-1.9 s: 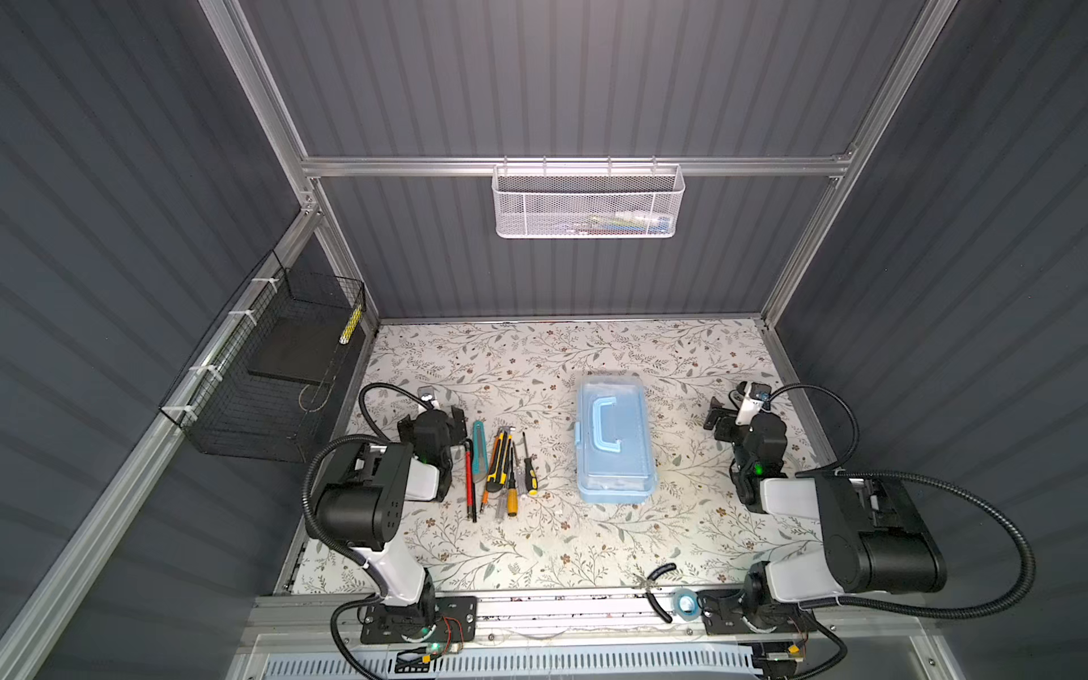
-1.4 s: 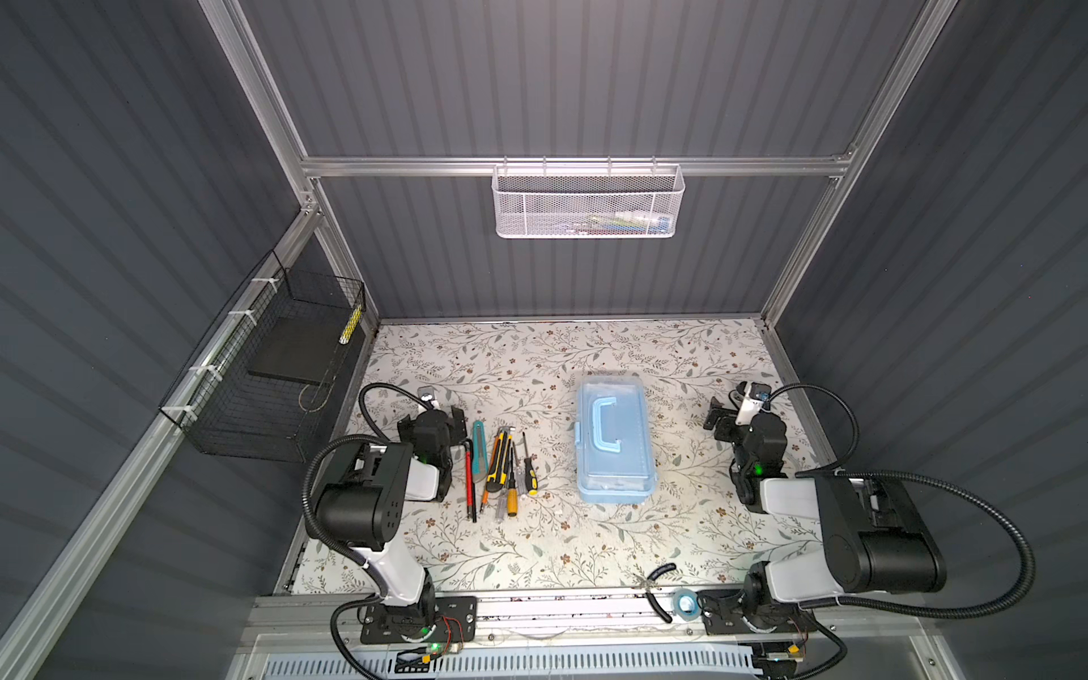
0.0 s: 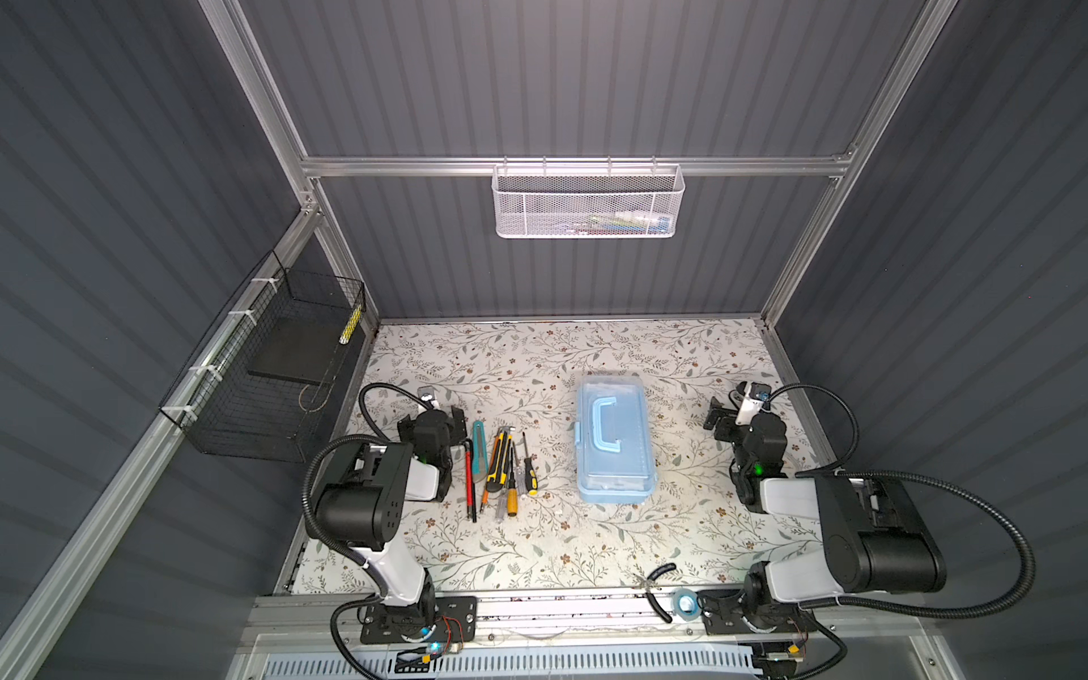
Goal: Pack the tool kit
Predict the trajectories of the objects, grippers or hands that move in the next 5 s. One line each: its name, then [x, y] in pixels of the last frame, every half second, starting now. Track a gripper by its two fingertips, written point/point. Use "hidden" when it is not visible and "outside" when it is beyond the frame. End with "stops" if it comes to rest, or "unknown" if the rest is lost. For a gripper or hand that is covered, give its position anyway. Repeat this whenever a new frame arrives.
robot's left gripper: [410, 417]/[450, 409] [410, 417]/[451, 409] [440, 381]/[481, 378] [510, 392]/[543, 384] [540, 414]/[568, 407] [553, 424]/[580, 419] [557, 430]/[585, 426] [561, 429]/[587, 424] [569, 411]/[583, 400] [568, 417]/[582, 408] [566, 427]/[580, 418]
robot's right gripper: [713, 399]/[755, 406] [713, 399]/[755, 406] [704, 364]/[748, 374] [630, 371]/[661, 375] [603, 412]/[613, 416] [592, 424]/[604, 431] [591, 424]/[597, 429] [598, 423]/[600, 426] stops

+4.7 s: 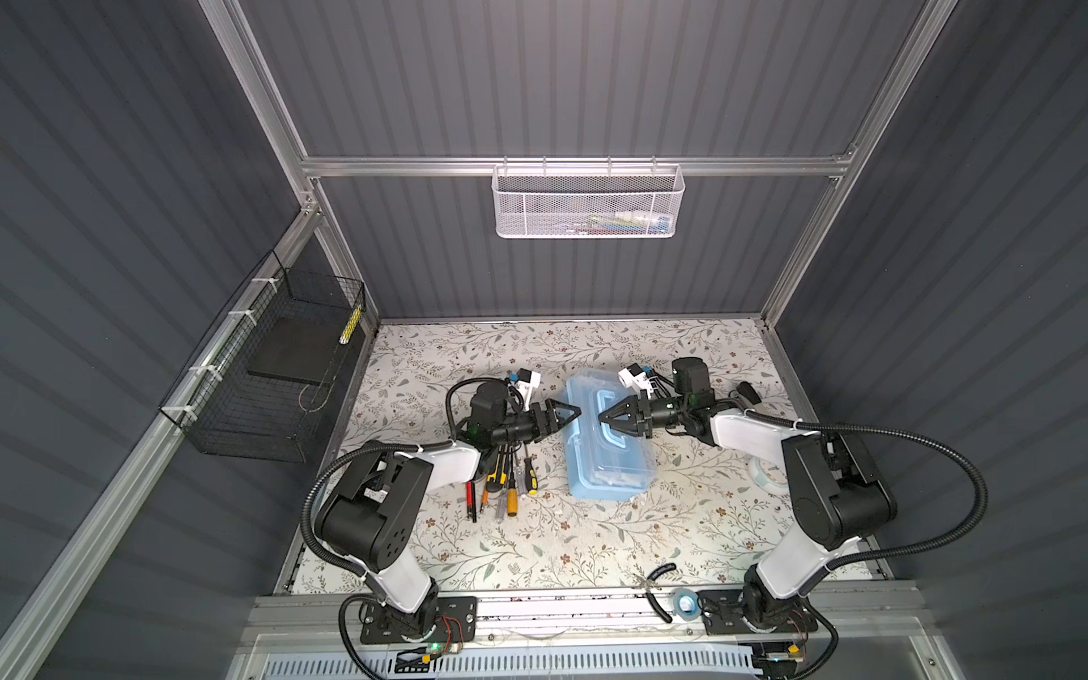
blue toolbox with clear lid: [609, 435] [609, 431] [609, 427] [595, 431] [561, 447] [546, 453] [544, 452] [544, 452] [544, 449] [553, 445] [572, 440]
robot's left gripper: [566, 421]/[581, 412] [570, 427]/[580, 417] [576, 423]/[578, 410] [573, 419]/[575, 404] [579, 412]/[579, 401] [586, 412]/[584, 405] [589, 391]/[590, 384] [506, 383]/[540, 374] [468, 458]/[505, 443] [486, 462]/[519, 447] [503, 463]/[537, 452]
robot's right gripper: [599, 420]/[600, 423] [601, 418]/[602, 421] [604, 415]/[605, 418] [604, 413]/[604, 416] [610, 410]/[611, 413] [608, 421]/[608, 421] [607, 413]/[612, 423] [596, 402]/[606, 412] [587, 417]/[600, 429] [577, 423]/[590, 435] [584, 412]/[597, 422]

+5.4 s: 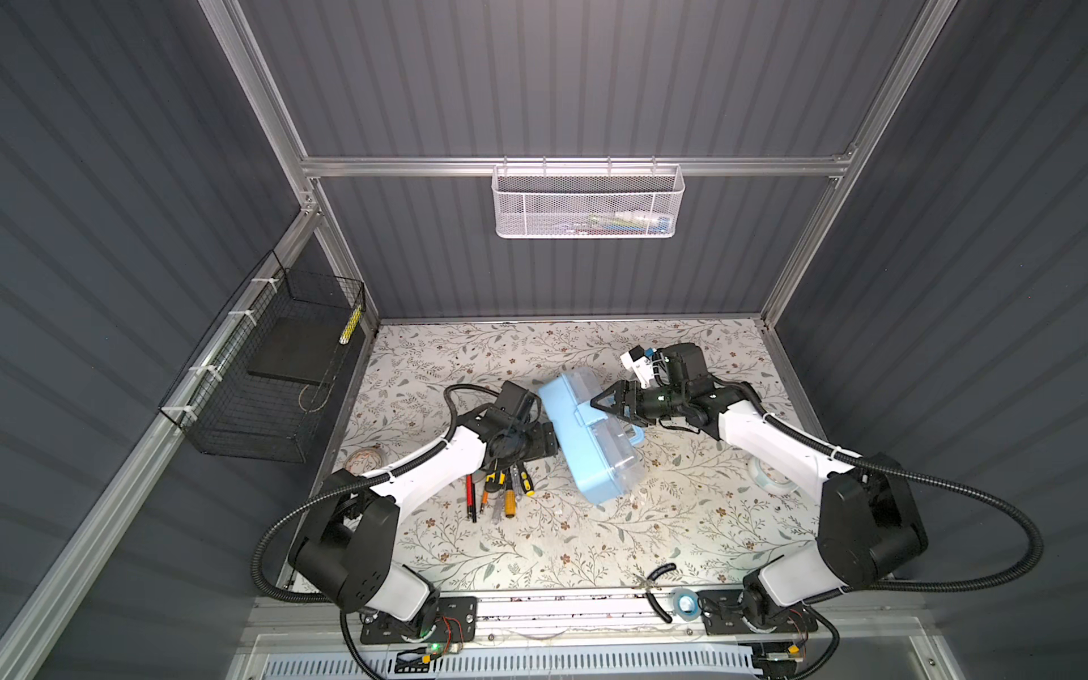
blue toolbox with clear lid: [590, 435] [596, 437] [604, 439] [604, 439] [604, 439] [605, 439] [626, 439] stops
robot's left gripper: [525, 454]/[559, 445] [526, 451]/[560, 443] [531, 440]/[566, 434] [508, 421]/[545, 413] [534, 425]/[566, 417] [544, 433]/[574, 425] [546, 433]/[575, 425] [537, 451]/[568, 442] [540, 435]/[571, 427] stops
robot's right gripper: [590, 404]/[605, 412] [593, 412]/[611, 419] [608, 404]/[625, 412] [607, 405]/[624, 414] [606, 407]/[623, 416] [609, 406]/[627, 415] [659, 399]/[678, 412] [671, 414]/[688, 429] [685, 432]/[694, 450] [659, 436]/[669, 451] [653, 434]/[660, 445]

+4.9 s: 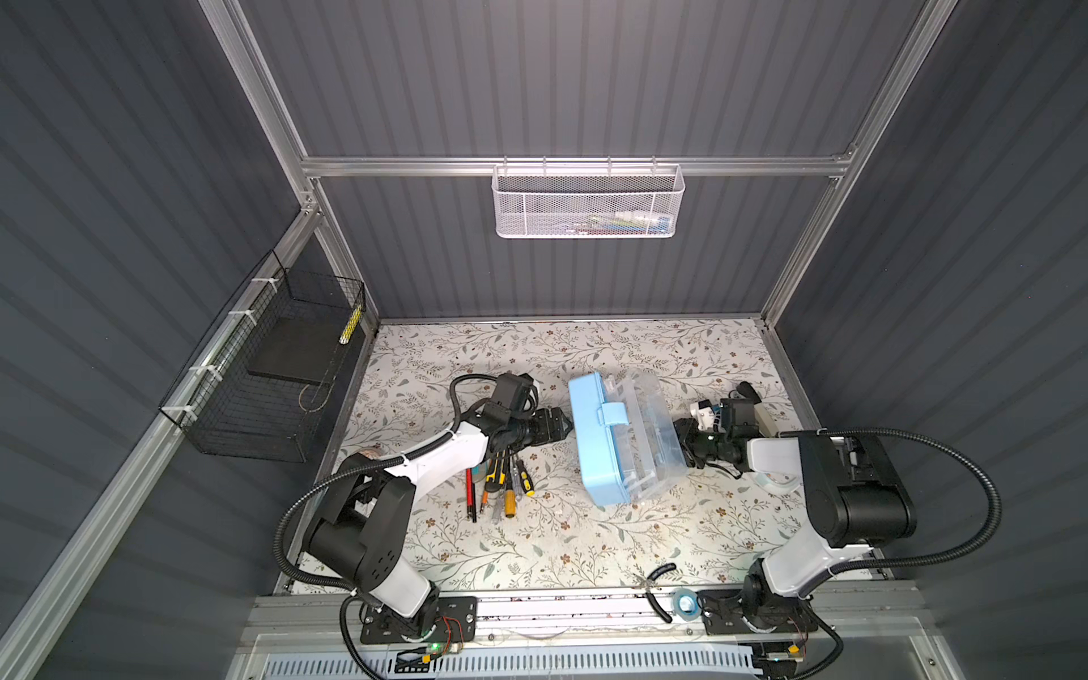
blue toolbox with clear lid: [626, 439] [624, 424] [623, 408] [631, 419] [612, 423] [605, 423] [605, 423] [607, 423] [615, 422] [644, 428] [644, 428]
robot's left gripper: [541, 435]/[572, 427] [542, 433]/[573, 426] [536, 427]/[566, 418] [523, 415]/[553, 405] [530, 413]/[558, 403] [546, 394]/[571, 382] [575, 388]/[598, 378] [592, 372]/[613, 361] [632, 360]/[654, 352] [615, 365]/[650, 360] [500, 405]/[539, 397]
robot's right gripper: [654, 434]/[662, 447] [650, 431]/[652, 436] [663, 412]/[665, 413] [656, 398]/[658, 399] [636, 401]/[637, 402] [631, 400]/[632, 402] [631, 402]/[632, 404] [634, 389]/[648, 401] [708, 387]/[731, 404] [712, 391]/[736, 408] [643, 391]/[668, 397]

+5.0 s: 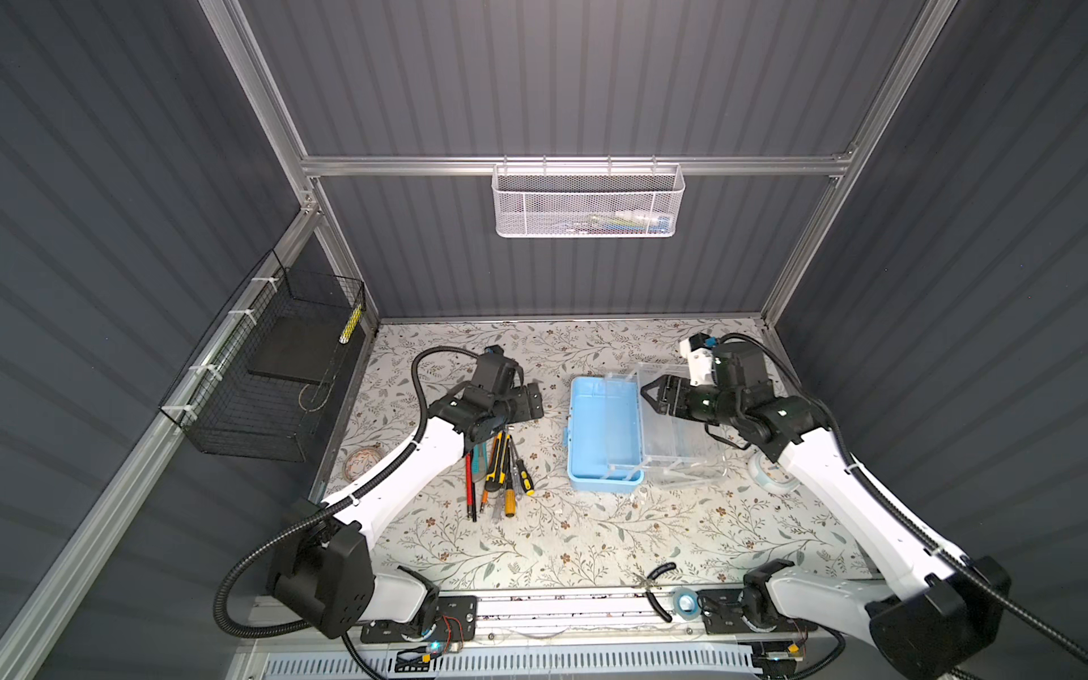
robot's left gripper: [500, 404]/[539, 397] [469, 444]/[490, 436] [459, 453]/[473, 447] [460, 466]/[471, 461] [459, 466]/[471, 461] [459, 466]/[470, 461] stops
robot's right gripper: [643, 391]/[668, 397] [611, 404]/[636, 408] [607, 404]/[630, 408] [605, 405]/[627, 410] [601, 407]/[623, 411] [597, 406]/[618, 411] [591, 412]/[612, 417] stops

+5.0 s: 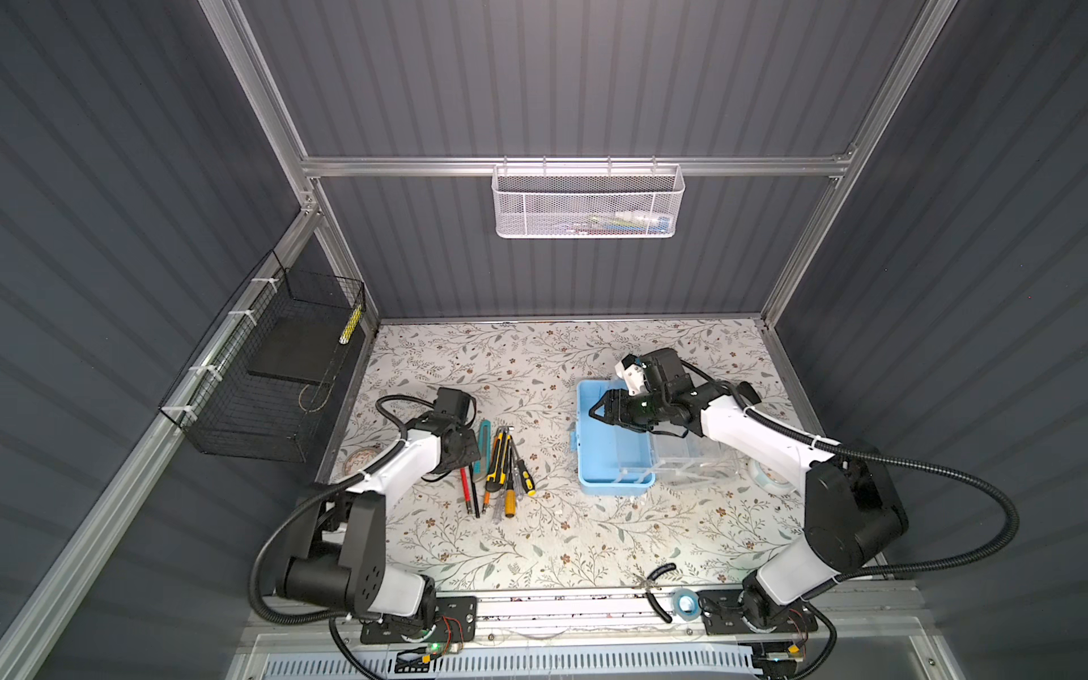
red hex key: [464, 474] [526, 419] [589, 414] [606, 435] [610, 445] stops
robot's left gripper: [458, 458]/[462, 457] [511, 393]/[515, 392] [594, 395]/[597, 394] [603, 414]/[612, 411] [593, 410]/[611, 405] [486, 427]/[509, 421] [457, 459]/[475, 452] stops
robot's right gripper: [590, 413]/[609, 419] [605, 391]/[621, 398] [626, 383]/[643, 391] [628, 389]/[646, 398] [632, 387]/[650, 396] [631, 386]/[647, 394] [605, 412]/[624, 417] [592, 423]/[612, 427] stops

